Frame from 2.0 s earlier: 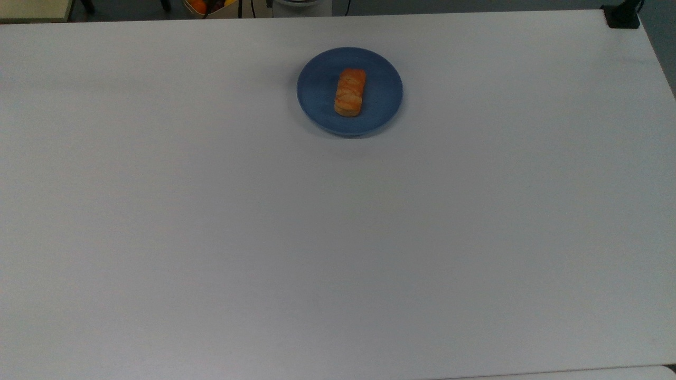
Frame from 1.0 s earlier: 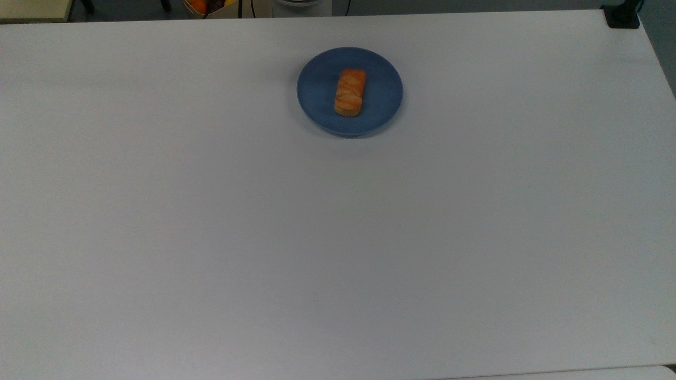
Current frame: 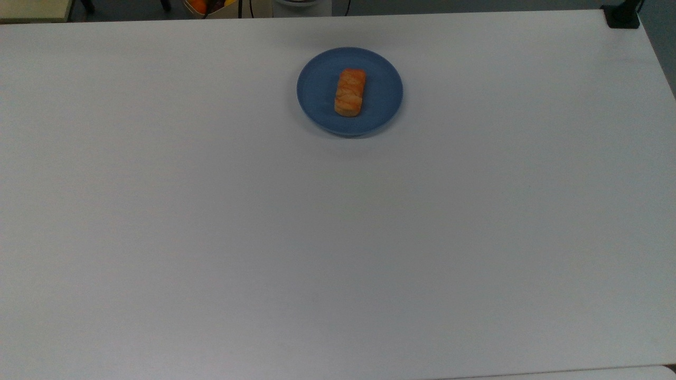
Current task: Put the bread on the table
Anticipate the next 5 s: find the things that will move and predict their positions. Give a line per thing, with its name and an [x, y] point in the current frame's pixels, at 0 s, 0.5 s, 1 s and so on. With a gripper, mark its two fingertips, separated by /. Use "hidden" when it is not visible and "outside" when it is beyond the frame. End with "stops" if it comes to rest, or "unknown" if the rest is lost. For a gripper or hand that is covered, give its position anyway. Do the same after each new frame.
bread roll: [351, 93] [351, 93] [351, 93] [351, 93] [351, 93] [351, 93] [351, 93] [352, 93] [352, 81] [350, 43] [363, 23]
gripper: outside [281, 5]/[331, 13] [301, 48]/[346, 56] [320, 71]/[362, 78] [327, 86]/[367, 94] [330, 92]/[368, 100] [339, 96]/[362, 102] [348, 99]/[354, 101] [349, 90]/[353, 91] [350, 44]/[355, 46] [353, 26]/[358, 27]

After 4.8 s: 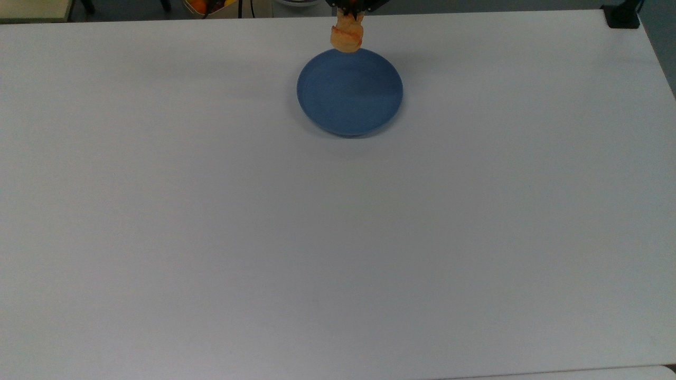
bread roll: [349, 25] [392, 18] [471, 7] [498, 10] [497, 24] [496, 46] [494, 65] [485, 70] stops
gripper: [348, 26]/[353, 27] [392, 25]/[396, 26] [466, 26]/[470, 26] [494, 33]/[498, 33] [492, 47]/[497, 47] [494, 70]/[499, 70] [488, 90]/[494, 90] [479, 91]/[504, 90] [474, 88]/[512, 88] [474, 89]/[513, 90] [434, 97]/[476, 99]

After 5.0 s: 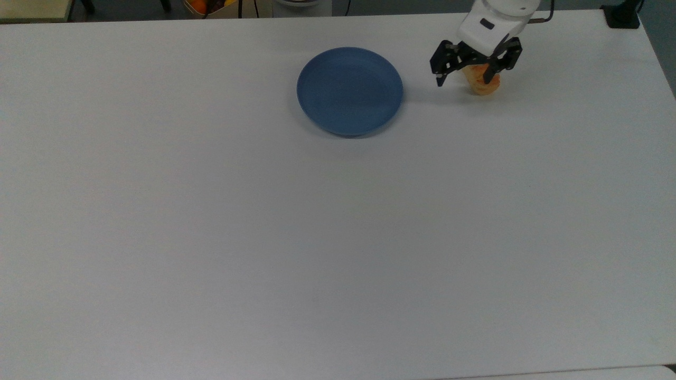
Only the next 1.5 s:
gripper: [436, 96]/[478, 99] [351, 80]/[398, 84] [259, 13]/[313, 18] outside/[285, 1]

